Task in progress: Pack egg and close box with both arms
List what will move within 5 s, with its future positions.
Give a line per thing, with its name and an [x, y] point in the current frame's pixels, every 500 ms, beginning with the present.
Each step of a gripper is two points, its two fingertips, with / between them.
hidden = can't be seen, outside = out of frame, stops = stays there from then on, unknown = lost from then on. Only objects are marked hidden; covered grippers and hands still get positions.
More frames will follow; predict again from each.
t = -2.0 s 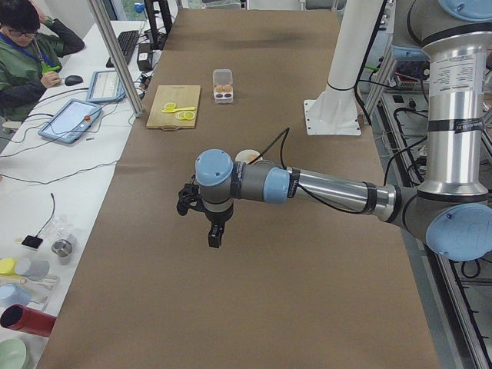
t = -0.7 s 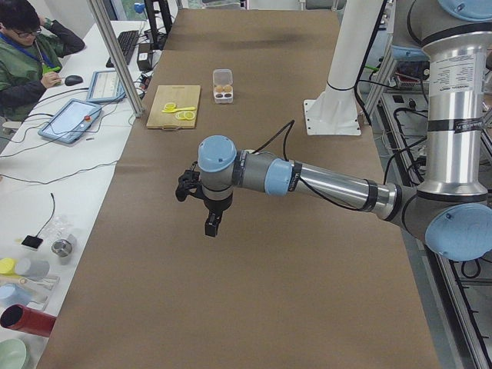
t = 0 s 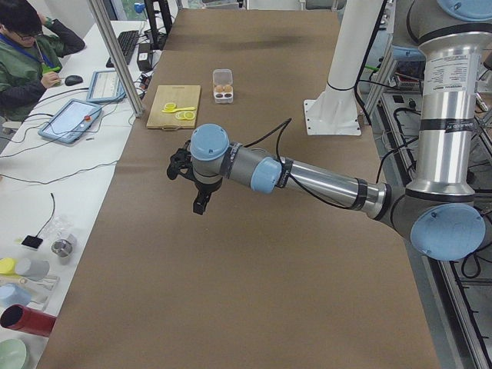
robot's left gripper: [202, 208]/[214, 184] [203, 205]/[215, 183] [203, 212]/[213, 190] [204, 194]/[215, 174] [217, 168]/[227, 150] [234, 159]/[242, 143] [244, 157]/[251, 143] [246, 161]/[251, 150] [248, 163]/[253, 152] [249, 165]/[253, 155] [251, 166]/[256, 156]
robot's right gripper: [242, 7]/[240, 1] [242, 7]/[240, 2] [241, 7]/[239, 2] [240, 9]/[239, 4] [239, 14]/[239, 9] [237, 20]/[238, 15] stops

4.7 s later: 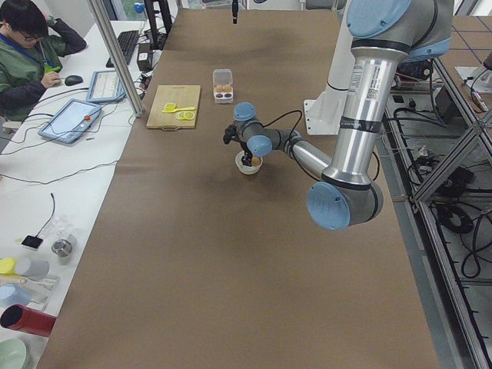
brown egg: [255, 161] [256, 160] [256, 160] [256, 160] hidden hidden hidden hidden [226, 94] stops
robot's left gripper: [249, 166]/[254, 155] [251, 167]/[256, 156] [252, 165]/[256, 157] [253, 161]/[257, 153] [244, 145]/[248, 137] [231, 128]/[236, 120] [223, 114]/[228, 106] [222, 96]/[228, 89] [224, 93]/[229, 86] stops

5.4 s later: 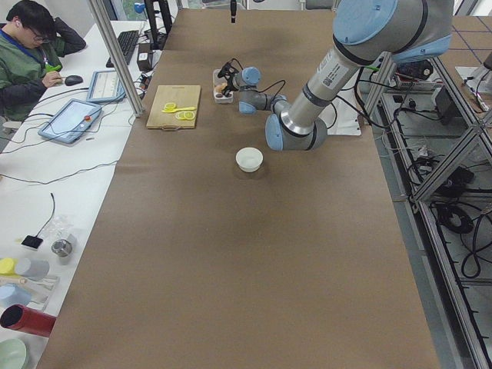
robot's left gripper: [223, 92]/[228, 85] [223, 92]/[228, 85] [222, 94]/[231, 82] [221, 91]/[229, 79] [219, 89]/[221, 84] [211, 99]/[215, 82] [189, 119]/[191, 98] [179, 152]/[182, 129] [178, 156]/[183, 133] [179, 158]/[183, 135] [171, 182]/[177, 158]
robot's right gripper: [234, 22]/[234, 18] [234, 22]/[234, 18] [234, 22]/[234, 18] [233, 22]/[233, 18] [232, 24]/[232, 19] [230, 29]/[231, 25] [231, 38]/[232, 34] [231, 55]/[231, 54] [225, 76]/[225, 76] [223, 83]/[223, 83] [219, 80]/[219, 79]

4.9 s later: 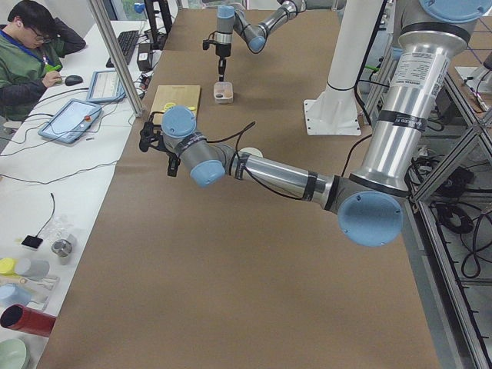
robot's left gripper: [172, 177]/[178, 153] [174, 229]/[183, 206] [190, 262]/[200, 237] [200, 266]/[208, 239] [212, 253]/[214, 226] [222, 261]/[223, 234] [222, 258]/[224, 231] stops
robot's right gripper: [220, 81]/[220, 80] [212, 68]/[215, 63] [211, 45]/[212, 38] [217, 18]/[217, 10] [233, 3]/outside [248, 5]/outside stops

